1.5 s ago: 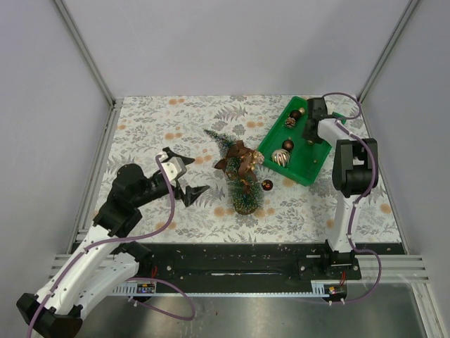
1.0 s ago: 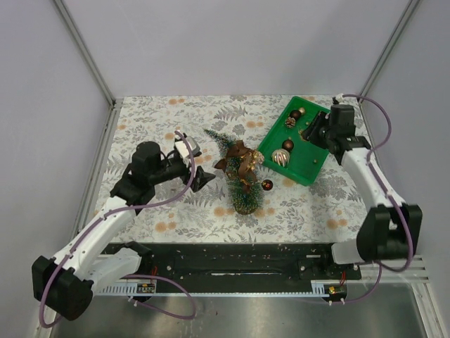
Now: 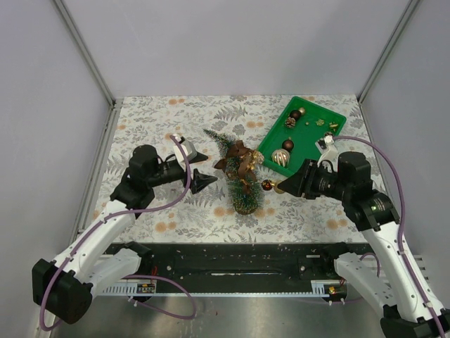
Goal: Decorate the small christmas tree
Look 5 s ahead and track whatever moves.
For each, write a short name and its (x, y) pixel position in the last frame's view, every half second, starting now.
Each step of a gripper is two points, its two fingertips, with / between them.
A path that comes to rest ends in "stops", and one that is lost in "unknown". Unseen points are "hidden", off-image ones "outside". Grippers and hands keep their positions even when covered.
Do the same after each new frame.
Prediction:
small gold bauble: (279, 187) (277, 185) (271, 183) (267, 184) (264, 184) (261, 184) (263, 184) (268, 177) (269, 173) (265, 181) (263, 185)
robot's right gripper: (279, 185)/(285, 186) (275, 183)/(281, 185) (271, 179)/(277, 180) (266, 182)/(272, 183) (262, 182)/(268, 183) (259, 182)/(265, 182) (261, 184)/(268, 184) (265, 173)/(273, 173) (269, 171)/(277, 171) (260, 183)/(268, 182) (260, 183)/(268, 183)

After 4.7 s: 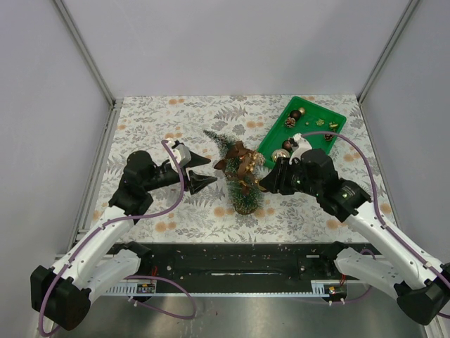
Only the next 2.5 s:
robot's left gripper: (211, 161)/(217, 177) (211, 162)/(217, 178) (211, 162)/(217, 178) (211, 162)/(217, 178) (206, 161)/(216, 185) (184, 161)/(201, 177)
robot's right gripper: (261, 183)/(268, 182) (260, 184)/(268, 184) (258, 185)/(269, 185) (261, 186)/(272, 186) (270, 177)/(293, 178) (284, 160)/(311, 163)

